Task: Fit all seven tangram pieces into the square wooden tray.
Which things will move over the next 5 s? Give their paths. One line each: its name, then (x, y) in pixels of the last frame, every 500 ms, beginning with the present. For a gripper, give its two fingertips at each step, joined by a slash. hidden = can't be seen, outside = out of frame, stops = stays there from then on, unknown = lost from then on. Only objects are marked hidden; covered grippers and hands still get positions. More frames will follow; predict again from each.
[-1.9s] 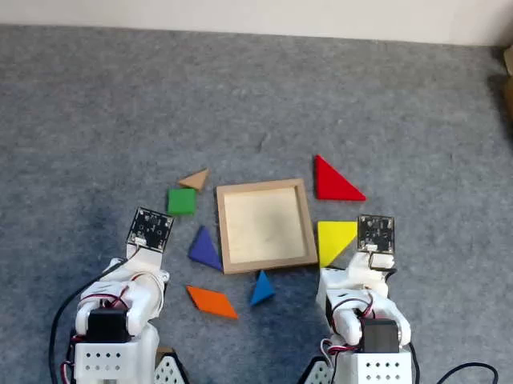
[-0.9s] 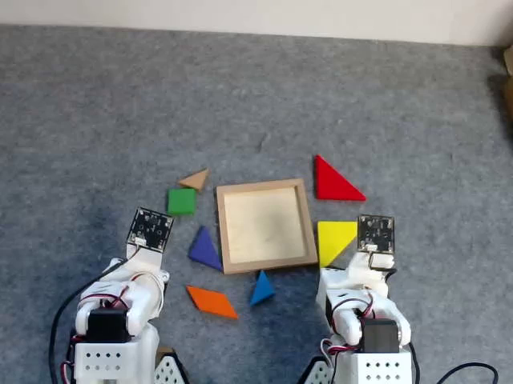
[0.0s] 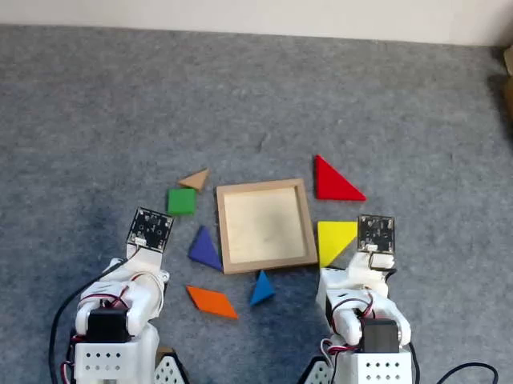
right gripper: (332, 270)/(345, 272) (328, 254)/(346, 259) (324, 237)/(347, 246) (320, 221)/(349, 234) (315, 225)/(347, 242) (311, 229)/(347, 248) (314, 228)/(348, 247) (315, 227)/(350, 246) (312, 226)/(348, 244) (313, 226)/(345, 244) (317, 216)/(349, 232)

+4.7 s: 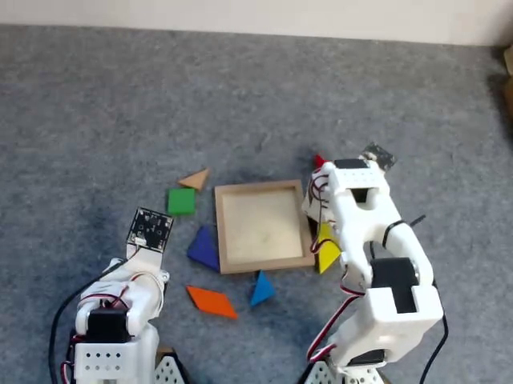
yellow large triangle: (333, 238) (341, 223) (322, 218) (300, 218) (297, 223) (295, 226) (294, 220) (291, 226) (286, 227) (281, 228) (281, 227)
right gripper: (314, 226)/(345, 244) (319, 210)/(353, 224) (298, 206)/(335, 208) (277, 212)/(313, 206) (277, 218)/(311, 211) (274, 222)/(309, 215) (272, 213)/(307, 207) (269, 226)/(304, 219) (265, 228)/(299, 220) (260, 230)/(295, 220) (260, 228)/(297, 218)

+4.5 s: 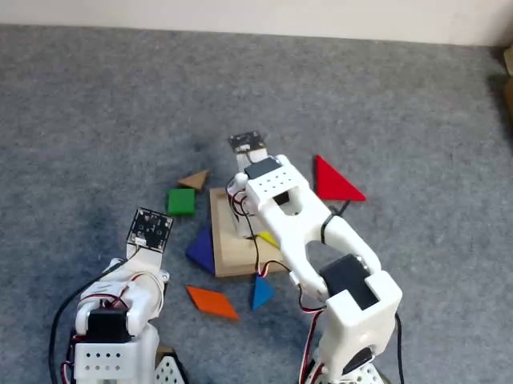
right gripper: (260, 230)/(295, 220) (260, 228)/(297, 218) (260, 226)/(299, 216) (261, 222)/(302, 213) (293, 207)/(333, 198) (310, 196)/(349, 181) (318, 191)/(354, 172) (318, 194)/(353, 170) (319, 197)/(352, 170) (319, 196)/(352, 170) (318, 191)/(351, 168)

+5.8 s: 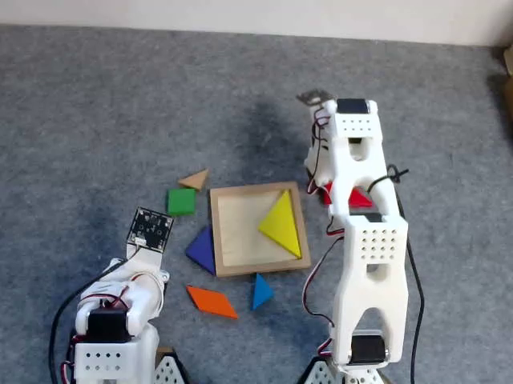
red large triangle: (340, 190) (341, 194) (343, 195) (346, 194) (346, 200) (345, 200) (350, 201) (360, 203) stops
right gripper: (320, 183)/(352, 165) (321, 188)/(353, 169) (321, 206)/(353, 178) (325, 206)/(355, 179) (325, 201)/(356, 177) (323, 188)/(358, 176) (336, 180)/(377, 183) (358, 170)/(397, 179) (343, 173)/(386, 177) (343, 173)/(386, 177) (340, 186)/(385, 191)

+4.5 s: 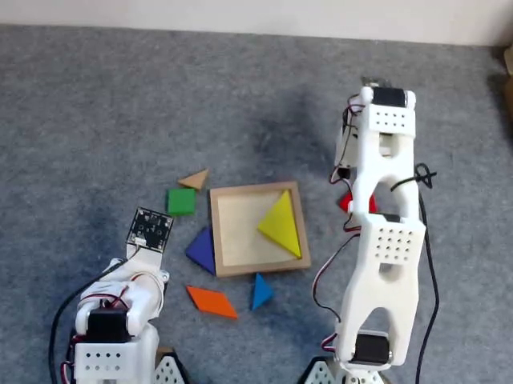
right gripper: (343, 173)/(386, 177) (340, 186)/(385, 191) (337, 199)/(384, 205) (335, 202)/(384, 209) (336, 203)/(382, 209) (336, 203)/(379, 210) (333, 196)/(376, 201) (328, 191)/(376, 194) (329, 201)/(381, 206) (333, 198)/(382, 206) (335, 197)/(378, 205)

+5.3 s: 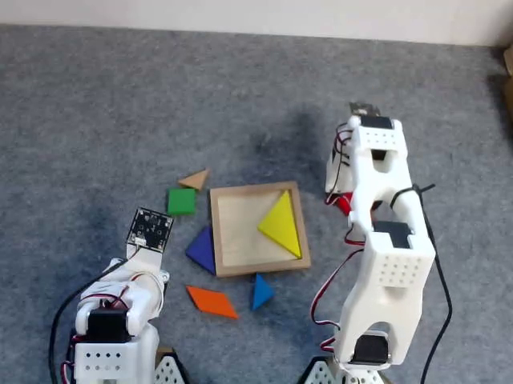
right gripper: (336, 197)/(375, 204) (338, 190)/(376, 194) (336, 190)/(380, 193) (334, 191)/(382, 195) (334, 196)/(382, 200) (335, 198)/(379, 202) (336, 196)/(375, 200) (325, 187)/(371, 186) (329, 190)/(380, 190) (329, 201)/(376, 200) (330, 200)/(370, 199)

